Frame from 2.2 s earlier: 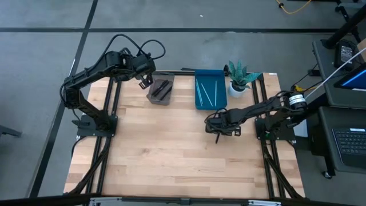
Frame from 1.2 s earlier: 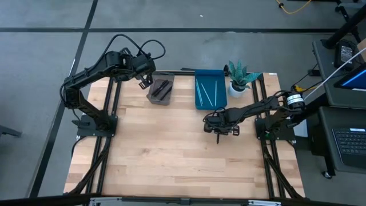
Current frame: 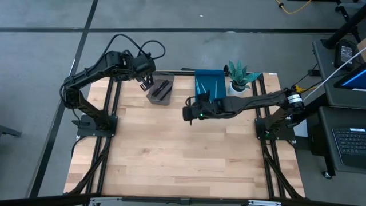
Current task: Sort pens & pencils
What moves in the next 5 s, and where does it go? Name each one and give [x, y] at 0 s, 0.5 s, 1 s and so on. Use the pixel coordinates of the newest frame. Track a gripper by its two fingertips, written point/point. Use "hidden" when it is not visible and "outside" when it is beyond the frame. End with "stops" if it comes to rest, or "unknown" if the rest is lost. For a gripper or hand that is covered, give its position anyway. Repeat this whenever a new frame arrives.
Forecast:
black pen: [190, 111] [189, 104] [185, 97] [180, 90] [178, 88] [176, 87] [175, 87] [174, 85] [173, 85] [173, 85] [170, 83]
robot's left gripper: [141, 69]/[143, 71] [153, 79]/[154, 81] [164, 89]/[166, 90] [166, 84]/[166, 85] [169, 85]/[169, 86] [173, 82]/[172, 83] [173, 81]/[173, 82] [174, 79]/[174, 80] [176, 81]/[176, 82] stops
robot's right gripper: [189, 113]/[190, 112] [188, 105]/[189, 105] [183, 98]/[184, 98] [179, 90]/[179, 90] [177, 88]/[177, 88] [175, 88]/[176, 88] [174, 87]/[174, 87] stops

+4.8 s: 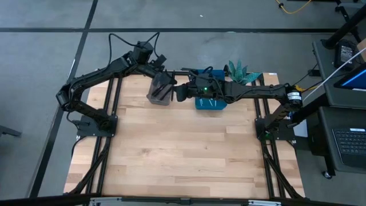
black pen: [173, 85] [166, 80] [161, 79] [158, 84] [157, 86] [158, 87] [164, 89] stops
robot's left gripper: [176, 82]/[176, 83] [174, 78]/[174, 79] [162, 77]/[163, 77] [160, 82]/[161, 82] [159, 81]/[160, 81] [159, 82]/[160, 82] [162, 79]/[164, 79] [149, 76]/[151, 78] [143, 99]/[142, 104] [138, 112]/[138, 117] [127, 107]/[127, 113]
robot's right gripper: [172, 88]/[172, 88] [171, 88]/[173, 88] [171, 89]/[172, 88] [171, 91]/[172, 90] [170, 95]/[171, 94] [170, 96]/[171, 95] [171, 97]/[172, 96] [174, 98]/[175, 96] [190, 136]/[190, 132] [226, 128]/[227, 125] [247, 121]/[248, 118]

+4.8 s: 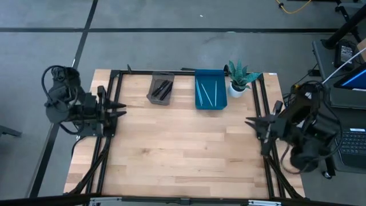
robot's left gripper: [127, 106]/[127, 112] [119, 91]/[119, 96] [116, 83]/[116, 88] [105, 69]/[105, 73] [98, 61]/[99, 65] [72, 46]/[74, 48] [68, 68]/[71, 70] [94, 81]/[95, 82] [111, 87]/[111, 88] [125, 93]/[125, 93] [141, 107]/[141, 107]
robot's right gripper: [245, 123]/[246, 119] [252, 118]/[253, 115] [261, 110]/[261, 107] [266, 108]/[266, 105] [267, 74]/[268, 71] [284, 56]/[285, 54] [281, 70]/[283, 68] [260, 91]/[261, 88] [245, 101]/[246, 98] [233, 114]/[232, 112] [230, 116]/[230, 114]

